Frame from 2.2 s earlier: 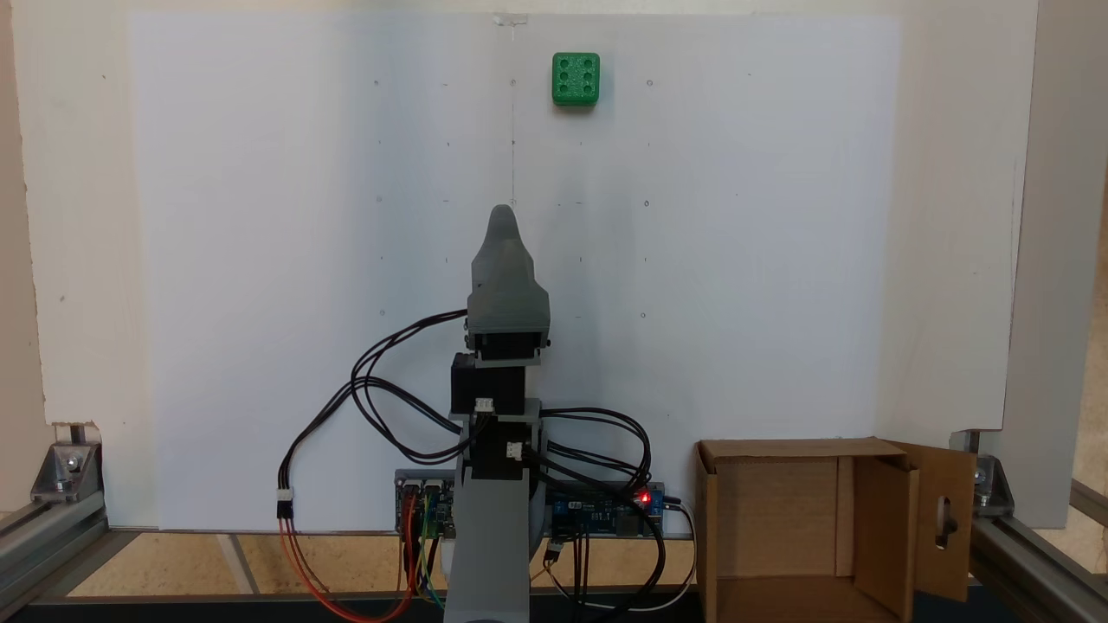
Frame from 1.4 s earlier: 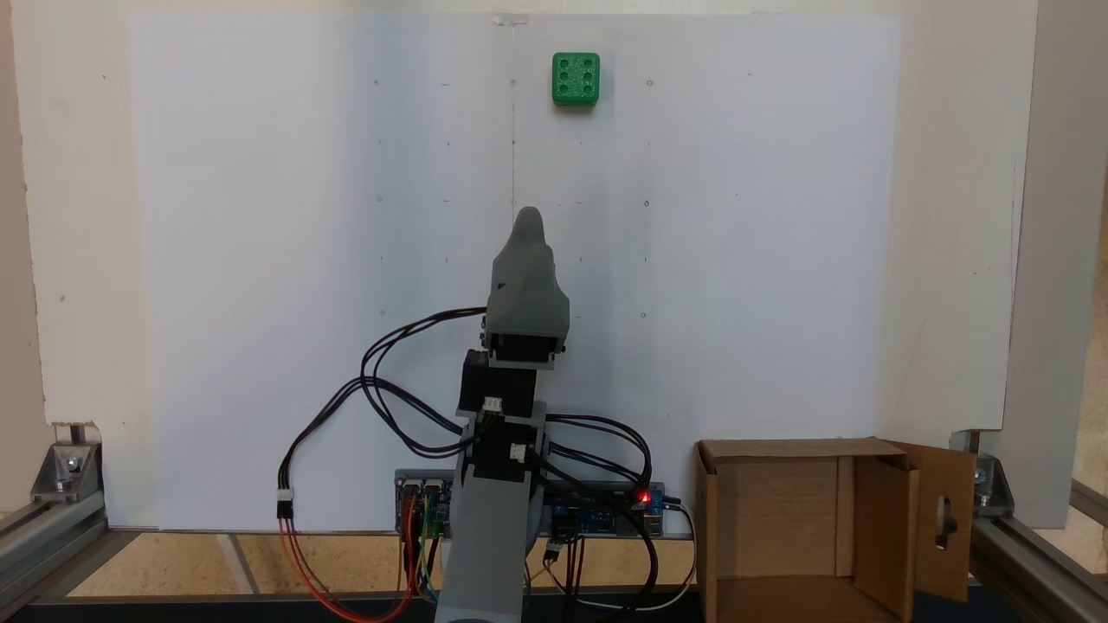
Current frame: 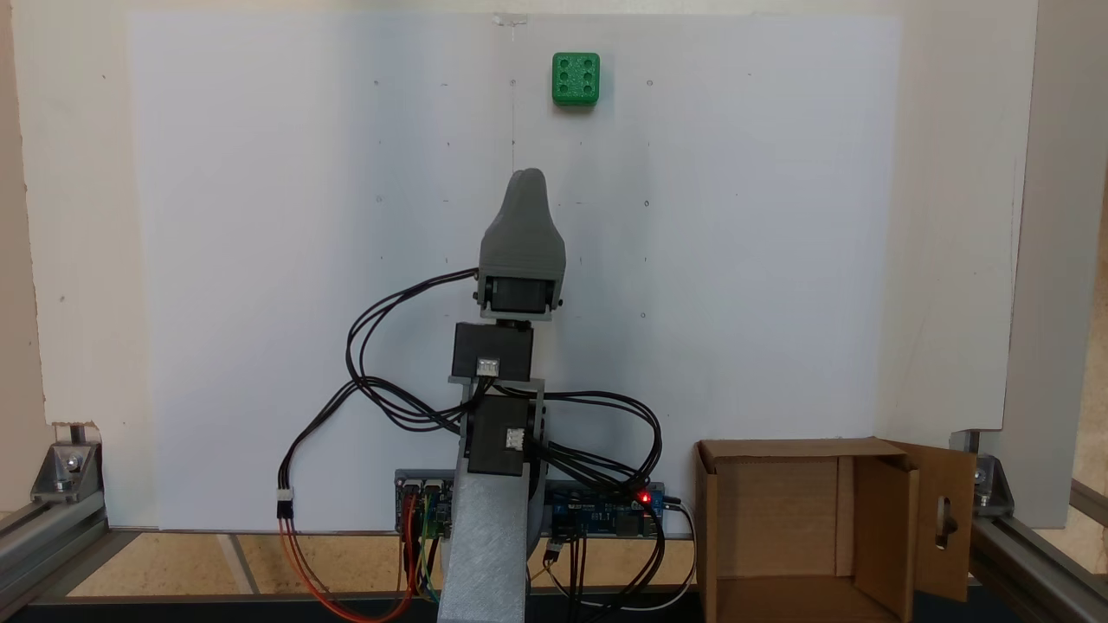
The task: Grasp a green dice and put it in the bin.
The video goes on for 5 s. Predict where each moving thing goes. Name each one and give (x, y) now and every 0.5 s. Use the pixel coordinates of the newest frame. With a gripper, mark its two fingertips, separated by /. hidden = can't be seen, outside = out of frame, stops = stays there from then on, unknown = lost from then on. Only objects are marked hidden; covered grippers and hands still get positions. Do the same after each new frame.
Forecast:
gripper: (528, 178)/(519, 181) (508, 142)/(500, 189) (525, 118)/(510, 199) (554, 84)/(551, 171) (560, 52)/(559, 136) (563, 41)/(562, 123) (566, 20)/(565, 102) (573, 19)/(566, 100) stops

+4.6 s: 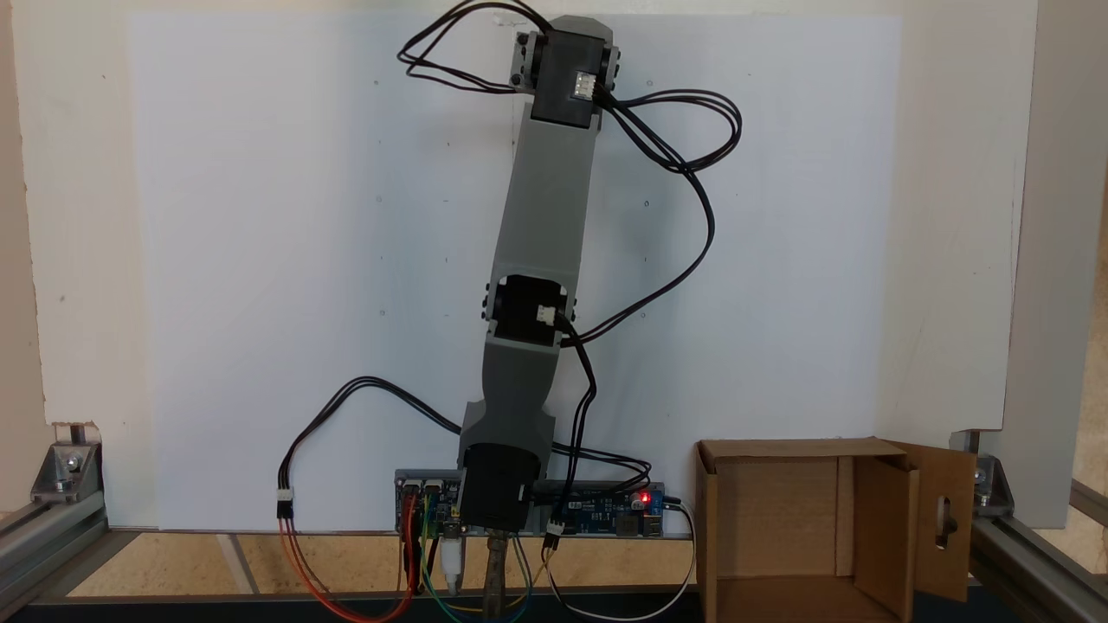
green dice: hidden hidden hidden hidden hidden hidden (796, 303) (832, 475) (834, 505) (828, 493) hidden
gripper: (577, 21)/(570, 98) (580, 23)/(572, 98) (584, 20)/(576, 93) (582, 51)/(578, 87) (576, 71)/(572, 108) (517, 109)/(519, 148) (752, 176)/(725, 208) (911, 510)/(863, 508) (861, 542)/(822, 543) (920, 581)/(838, 569) (950, 314)/(849, 329)

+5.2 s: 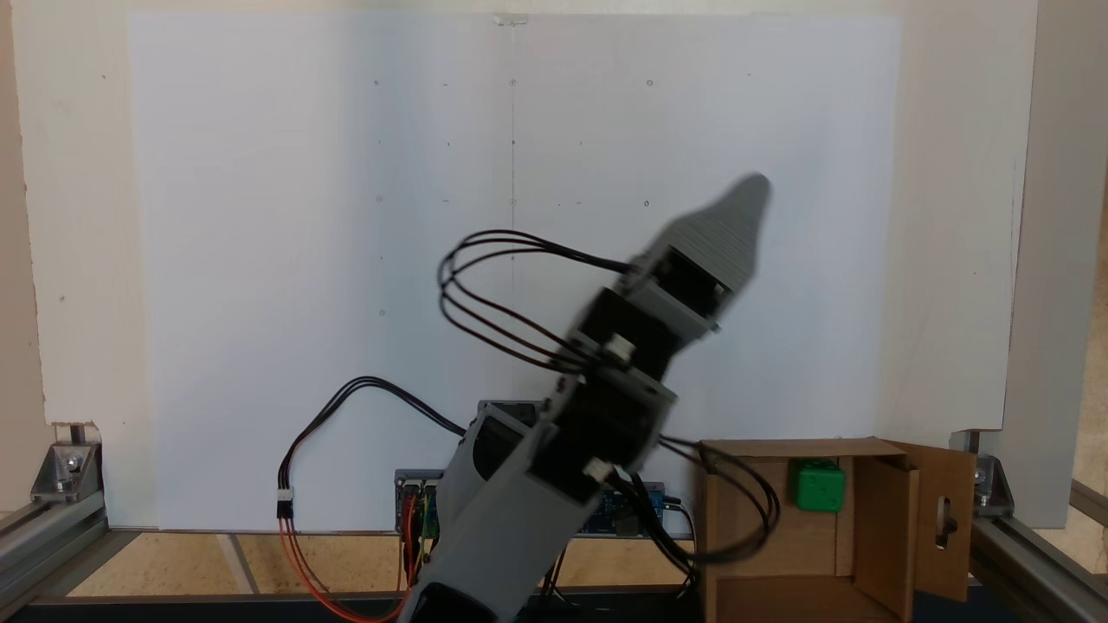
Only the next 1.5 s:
gripper: (761, 162)/(701, 212) (513, 150)/(510, 193) (526, 168)/(522, 190) (518, 222)/(518, 211)

